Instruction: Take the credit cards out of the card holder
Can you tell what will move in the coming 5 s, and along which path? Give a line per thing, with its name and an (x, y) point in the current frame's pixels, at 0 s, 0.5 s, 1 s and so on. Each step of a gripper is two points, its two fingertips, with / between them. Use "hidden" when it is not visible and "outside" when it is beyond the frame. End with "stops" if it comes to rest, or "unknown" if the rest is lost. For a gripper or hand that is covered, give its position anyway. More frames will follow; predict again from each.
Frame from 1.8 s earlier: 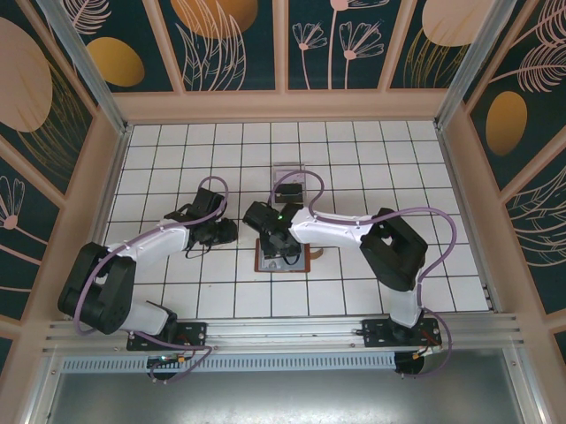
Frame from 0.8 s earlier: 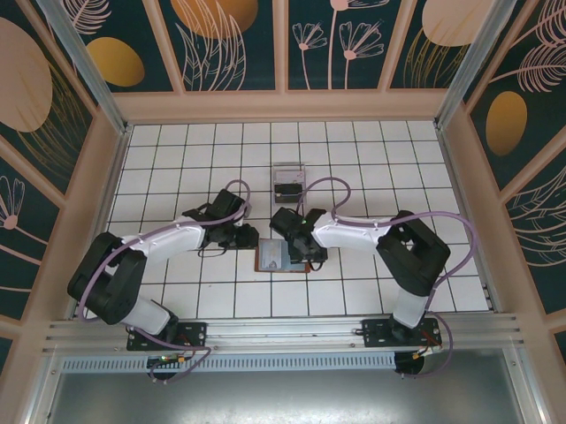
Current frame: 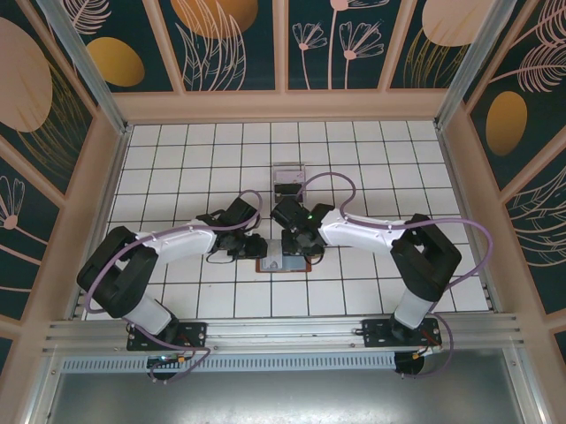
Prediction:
robot's right gripper: (286, 258)/(295, 255) (271, 253)/(278, 252) (271, 258)/(278, 257) (273, 259)/(281, 257) (274, 254)/(282, 253) (277, 254)/(284, 253) (276, 256)/(283, 255) stops

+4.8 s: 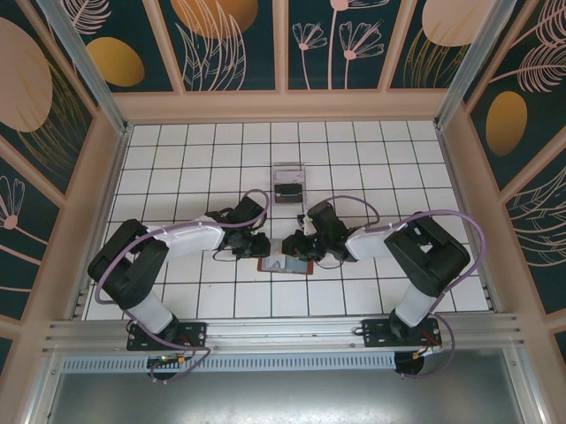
white patterned credit card: (277, 254) (278, 253) (280, 253) (286, 252) (295, 249) (303, 236) (310, 225) hidden hidden hidden hidden
robot's right gripper: (278, 257)/(281, 257) (278, 256)/(279, 256) (283, 256)/(283, 256) (290, 256)/(290, 256) (297, 255)/(298, 255) (302, 242)/(302, 242) (309, 231)/(309, 230) (310, 227)/(310, 227) (299, 195)/(299, 195) (292, 171)/(292, 171) (286, 167)/(286, 167)

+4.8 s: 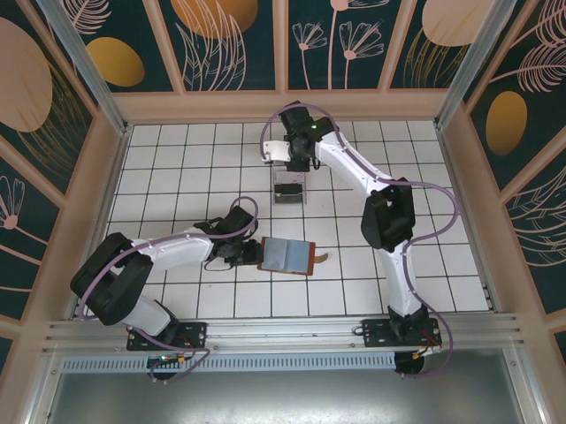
robot's left gripper: (256, 257)/(264, 256) (256, 257)/(264, 256) (256, 257)/(264, 256) (256, 256)/(265, 255) (254, 252)/(262, 251) (253, 251)/(261, 251) (253, 252)/(260, 251) (254, 252)/(261, 252) (255, 253)/(262, 253) (242, 240)/(249, 239) (236, 234)/(243, 234)
robot's right gripper: (285, 165)/(285, 165) (287, 171)/(287, 171) (286, 172)/(284, 167) (286, 162)/(283, 155) (284, 155)/(283, 148) (287, 161)/(287, 154) (285, 158)/(285, 152) (279, 154)/(280, 147) (276, 189)/(279, 185) (279, 231)/(281, 230) (264, 259)/(268, 258)

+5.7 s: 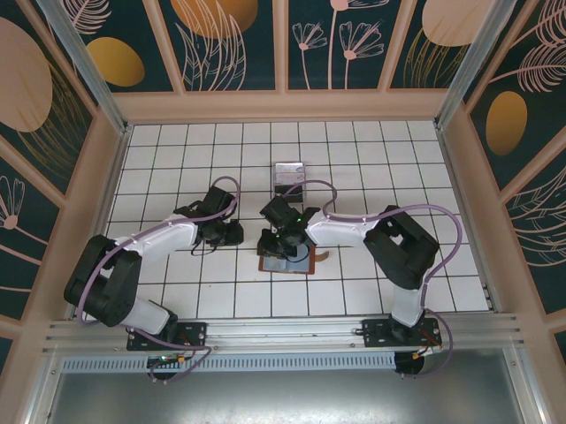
brown leather card holder: (287, 256) (291, 256) (295, 256) stops
robot's left gripper: (236, 235)/(243, 234) (238, 235)/(245, 235) (241, 235)/(247, 235) (244, 231)/(251, 230) (263, 237)/(270, 237) (276, 249)/(284, 250) stops
robot's right gripper: (259, 261)/(265, 260) (266, 262)/(274, 261) (280, 263)/(291, 260) (292, 262)/(304, 258) (314, 260)/(326, 257) (306, 252)/(315, 251) (295, 253)/(299, 253) (288, 258)/(291, 258) stops

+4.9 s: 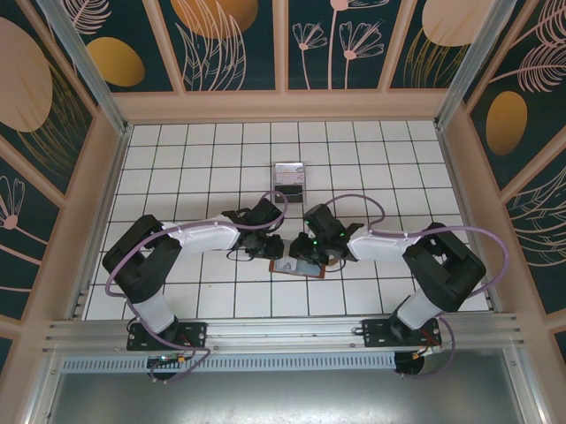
robot's left gripper: (277, 252)/(283, 252) (277, 252)/(283, 252) (277, 252)/(283, 252) (277, 252)/(283, 252) (277, 252)/(283, 252) (277, 252)/(283, 252) (276, 252)/(283, 252) (284, 249)/(292, 249) (287, 254)/(295, 254) (285, 254)/(292, 253) (283, 252)/(289, 252)

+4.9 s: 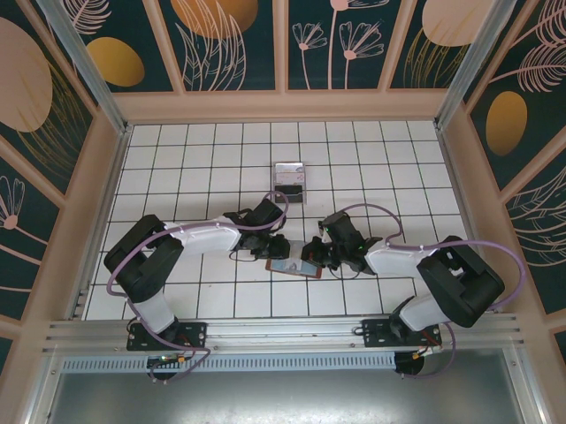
robot's right gripper: (298, 262)/(298, 262) (292, 262)/(293, 262) (291, 262)/(294, 262) (292, 262)/(294, 262) (295, 262)/(297, 262) (298, 258)/(301, 259) (290, 254)/(295, 255) (286, 257)/(292, 257) (289, 257)/(298, 256) (296, 249)/(305, 249) (295, 249)/(304, 249)

